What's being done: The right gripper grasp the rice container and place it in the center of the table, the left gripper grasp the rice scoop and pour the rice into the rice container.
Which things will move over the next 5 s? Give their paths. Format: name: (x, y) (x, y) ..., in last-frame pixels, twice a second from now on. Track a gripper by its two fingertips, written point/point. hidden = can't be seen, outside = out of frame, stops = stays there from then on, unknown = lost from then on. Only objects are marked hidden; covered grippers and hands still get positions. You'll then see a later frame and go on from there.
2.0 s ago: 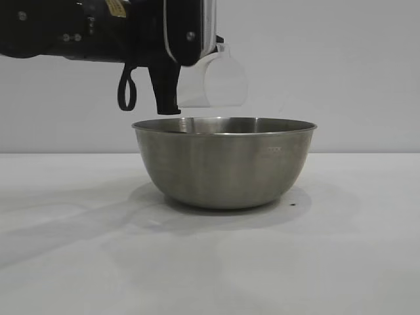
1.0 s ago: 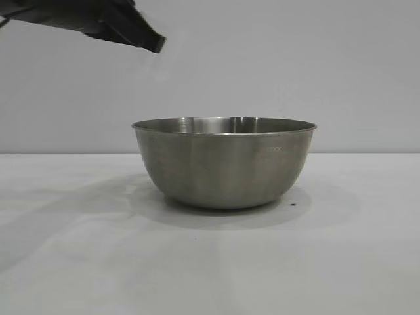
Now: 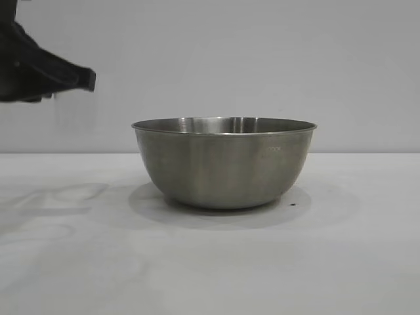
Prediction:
clear plastic measuring cup: (75, 102) (83, 141) (87, 161) (92, 169) (96, 169) stops
robot's left gripper: (43, 92)/(43, 92) (47, 134)/(47, 134) (49, 152)/(49, 152) (54, 161)/(54, 161) (51, 161)/(61, 161) (32, 166)/(56, 167) (5, 157)/(31, 158) outside/(12, 118) outside outside outside

